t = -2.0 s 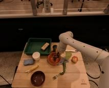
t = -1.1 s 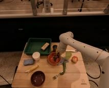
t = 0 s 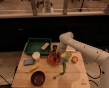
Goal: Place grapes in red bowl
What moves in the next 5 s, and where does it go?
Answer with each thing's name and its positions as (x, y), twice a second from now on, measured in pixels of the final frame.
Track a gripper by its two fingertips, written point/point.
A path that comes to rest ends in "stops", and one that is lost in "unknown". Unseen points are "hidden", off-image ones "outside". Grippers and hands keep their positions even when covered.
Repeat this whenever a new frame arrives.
dark grape bunch: (56, 57) (56, 57) (56, 57) (57, 57) (57, 57) (57, 57) (57, 57) (57, 57) (57, 58) (56, 59) (54, 59)
robot's right gripper: (59, 56)/(57, 55) (59, 56)/(57, 55) (59, 56)/(57, 56) (59, 57)/(57, 56) (59, 57)/(57, 56) (59, 57)/(57, 56) (59, 57)/(57, 56) (59, 57)/(57, 56) (62, 58)/(55, 54) (62, 58)/(53, 52) (62, 58)/(52, 52)

